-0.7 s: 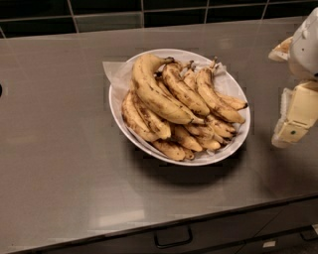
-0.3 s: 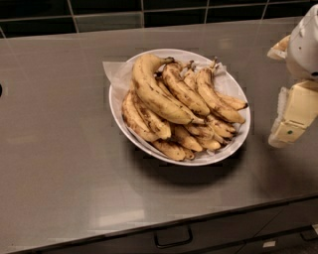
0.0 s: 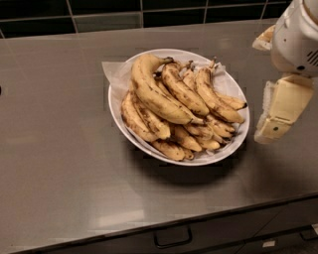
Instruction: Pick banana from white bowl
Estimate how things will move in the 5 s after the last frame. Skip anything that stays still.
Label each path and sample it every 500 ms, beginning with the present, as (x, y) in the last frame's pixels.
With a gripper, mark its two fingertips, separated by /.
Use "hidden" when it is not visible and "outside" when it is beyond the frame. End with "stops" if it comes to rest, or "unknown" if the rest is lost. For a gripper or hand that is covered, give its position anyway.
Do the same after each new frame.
robot gripper: (261, 140)/(254, 46) (249, 135)/(242, 37) (228, 133)/(226, 34) (202, 133)/(207, 33) (176, 132)/(188, 32) (153, 136)/(178, 37) (139, 136)/(170, 40) (137, 136)/(168, 41) (138, 137)/(166, 48) (141, 136)/(167, 57) (143, 133)/(168, 65)

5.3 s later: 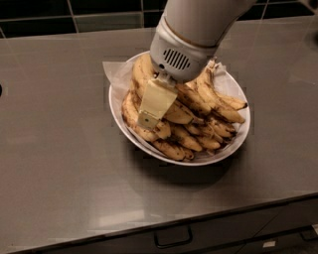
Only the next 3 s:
large yellow banana: (157, 92) (156, 92) (140, 94) (141, 91) (146, 86) (151, 86) (157, 85)
robot gripper: (145, 128)/(167, 75) (148, 119)/(164, 87) (140, 119)/(152, 93) (143, 117)/(153, 90) (148, 110)/(157, 83) (159, 111)/(163, 81) (170, 112)/(169, 79)

